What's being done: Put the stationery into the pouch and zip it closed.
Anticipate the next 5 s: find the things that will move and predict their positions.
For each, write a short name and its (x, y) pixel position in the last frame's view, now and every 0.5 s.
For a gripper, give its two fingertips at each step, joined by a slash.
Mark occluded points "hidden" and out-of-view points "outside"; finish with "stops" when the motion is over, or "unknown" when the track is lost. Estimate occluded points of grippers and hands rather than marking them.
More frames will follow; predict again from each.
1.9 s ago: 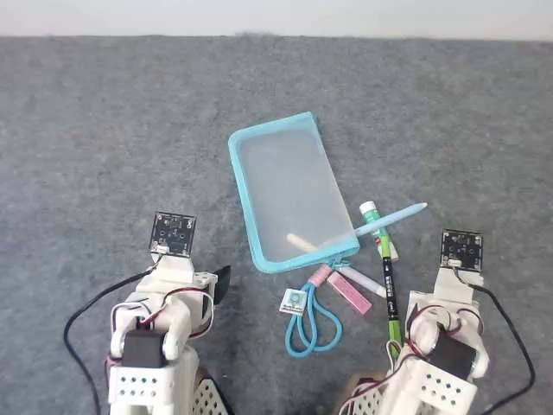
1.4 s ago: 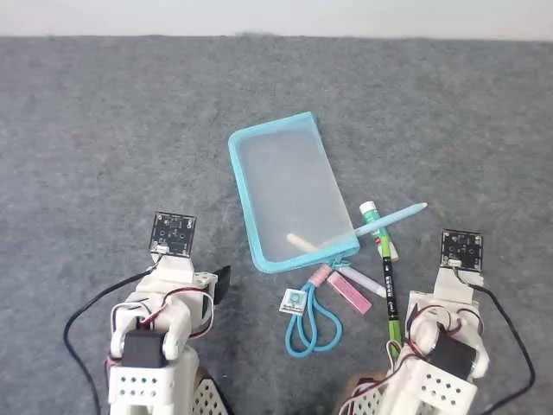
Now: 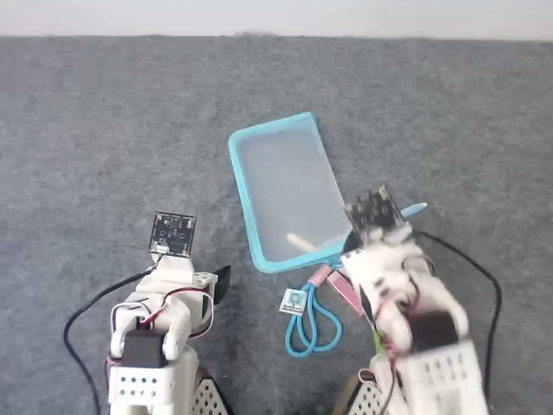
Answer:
translucent zip pouch with blue trim: (290, 192) (290, 192) (290, 192) (290, 191) (290, 189) (289, 185) (286, 177) (286, 175) (287, 182) (288, 189) (288, 190)
light blue pen: (373, 226) (373, 226) (373, 226) (373, 226) (373, 226) (374, 225) (375, 227) hidden hidden (372, 244) (372, 244)
cream and lavender pen: (337, 265) (337, 265) (337, 265) hidden hidden hidden (340, 256) (340, 254) stops
small pink box: (347, 293) hidden hidden hidden hidden hidden (350, 336) (354, 334) stops
left gripper: (175, 253)/(230, 265) (175, 253)/(230, 265) (175, 253)/(230, 265) (175, 253)/(230, 265) (175, 253)/(230, 265) (175, 253)/(230, 265) (175, 253)/(230, 265) (175, 253)/(230, 265) (175, 253)/(230, 265) (175, 253)/(230, 265) (171, 225)/(227, 229)
right gripper: (351, 232)/(380, 230) (308, 243)/(341, 228) (306, 261)/(339, 244) (311, 271)/(341, 255) (314, 272)/(340, 260) (321, 270)/(340, 262) (333, 259)/(343, 254) (336, 242)/(344, 238) (335, 251)/(343, 246) (334, 262)/(342, 256) (334, 264)/(341, 259)

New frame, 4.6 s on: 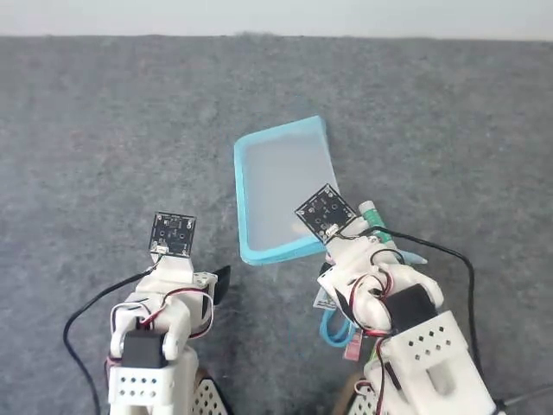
translucent zip pouch with blue trim: (288, 190) (288, 190) (288, 190) (288, 190) (291, 183) (296, 178) (305, 177) (290, 170) (284, 167) (294, 168) (305, 171)
left gripper: (175, 253)/(230, 265) (169, 218)/(226, 220) (172, 190)/(231, 196) (199, 184)/(259, 196) (232, 215)/(283, 234) (224, 208)/(275, 227) (177, 190)/(234, 197) (200, 207)/(254, 221) (215, 214)/(268, 233) (188, 207)/(246, 219) (166, 201)/(228, 207)
right gripper: (334, 264)/(341, 259) (334, 264)/(341, 259) (334, 264)/(341, 259) (334, 262)/(341, 257) (332, 247)/(340, 241) (303, 247)/(310, 241) (284, 261)/(291, 254) (275, 245)/(282, 238) (284, 235)/(291, 229) (308, 242)/(316, 237) (336, 249)/(344, 244)

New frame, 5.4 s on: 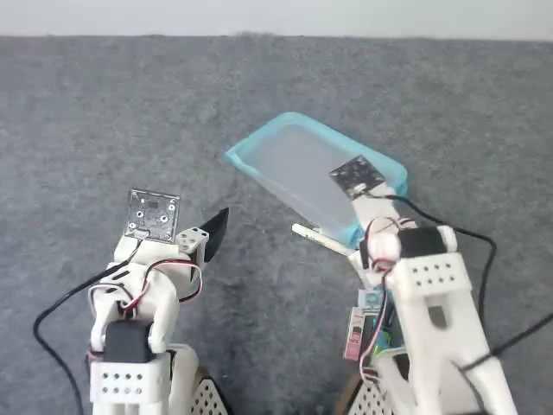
translucent zip pouch with blue trim: (317, 179) (319, 180) (317, 181) (316, 182) (315, 183) (314, 183) (314, 183) (312, 179) (300, 180) (292, 178) (290, 171)
left gripper: (166, 201)/(229, 207) (166, 201)/(229, 207) (166, 201)/(229, 207) (166, 201)/(229, 207) (166, 201)/(229, 207) (166, 201)/(229, 207) (167, 202)/(229, 210) (172, 203)/(233, 212) (198, 207)/(259, 228) (215, 212)/(274, 241) (219, 215)/(275, 247)
right gripper: (365, 252)/(373, 248) (368, 264)/(385, 258) (357, 274)/(377, 265) (355, 279)/(375, 269) (357, 281)/(374, 272) (359, 284)/(371, 278) (368, 276)/(377, 272) (366, 255)/(374, 251) (329, 246)/(336, 241) (306, 240)/(313, 234) (301, 232)/(309, 226)

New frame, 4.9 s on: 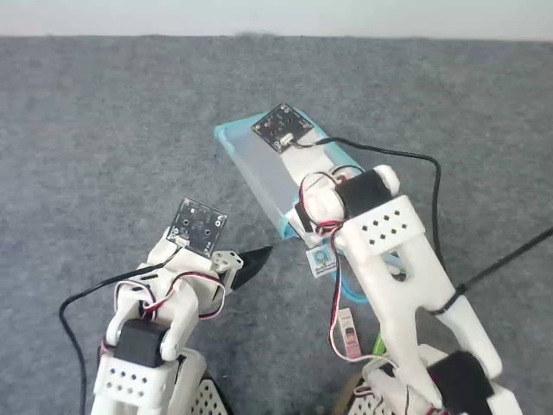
translucent zip pouch with blue trim: (291, 171) (284, 169) (286, 177) (284, 177) (299, 184) (330, 201) (345, 217) (361, 232) (346, 233) (277, 190) (247, 179)
left gripper: (217, 215)/(273, 246) (226, 214)/(283, 247) (225, 209)/(280, 243) (218, 205)/(275, 234) (205, 198)/(266, 223) (208, 199)/(265, 226) (227, 202)/(275, 233) (245, 206)/(284, 240) (255, 208)/(263, 220) (195, 195)/(204, 200) (174, 196)/(181, 199)
right gripper: (304, 231)/(312, 226) (289, 234)/(297, 228) (285, 239)/(293, 233) (289, 246)/(297, 240) (302, 260)/(309, 254) (306, 274)/(312, 267) (299, 287)/(305, 280) (292, 301)/(297, 292) (288, 309)/(293, 300) (305, 278)/(311, 269) (313, 274)/(329, 252)

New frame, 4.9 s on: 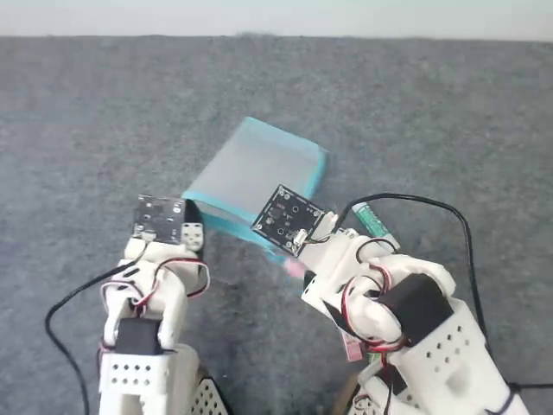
translucent zip pouch with blue trim: (257, 182) (205, 166) (220, 161) (221, 161) (221, 161) (221, 161) (225, 159) (240, 158) (243, 158) (246, 159) (255, 160)
green and white glue stick: (375, 226) hidden hidden (375, 226) (375, 226) (376, 225) (375, 226) (376, 236) (379, 243) (377, 242) (373, 235)
left gripper: (182, 196)/(189, 199) (141, 196)/(148, 197) (168, 195)/(175, 195) (168, 195)/(175, 195) (168, 195)/(175, 195) (168, 195)/(175, 195) (174, 196)/(180, 196) (190, 194)/(197, 198) (194, 194)/(200, 198) (198, 195)/(205, 199) (209, 197)/(216, 202)
right gripper: (307, 280)/(321, 257) (336, 249)/(359, 232) (357, 244)/(382, 227) (360, 240)/(385, 222) (362, 234)/(387, 217) (366, 233)/(390, 216) (367, 236)/(391, 219) (371, 244)/(391, 230) (378, 254)/(392, 244) (378, 254)/(389, 246) (372, 248)/(384, 241)

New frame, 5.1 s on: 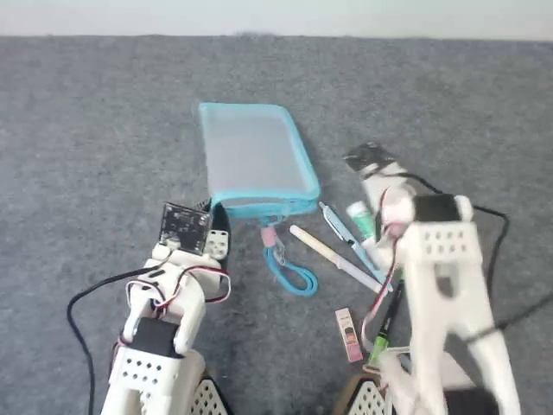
translucent zip pouch with blue trim: (257, 161) (274, 166) (285, 170) (285, 171) (276, 168) (261, 168) (256, 168) stops
green and white glue stick: (372, 233) (309, 245) (298, 231) (292, 205) hidden (236, 136) stops
light blue pen: (357, 247) hidden hidden hidden hidden (357, 247) (357, 247) (357, 248) (362, 245) (344, 247) (310, 253)
left gripper: (212, 198)/(219, 202) (224, 200)/(232, 206) (240, 205)/(247, 211) (252, 210)/(260, 216) (236, 205)/(243, 211) (202, 200)/(209, 205) (196, 199)/(204, 203) stops
right gripper: (371, 247)/(383, 240) (315, 260)/(324, 249) (300, 243)/(310, 234) (289, 216)/(302, 205) (284, 218)/(305, 202) (333, 245)/(354, 229) (358, 266)/(379, 249) (360, 272)/(380, 257) (370, 269)/(382, 260) (358, 269)/(365, 262) (329, 273)/(335, 266)

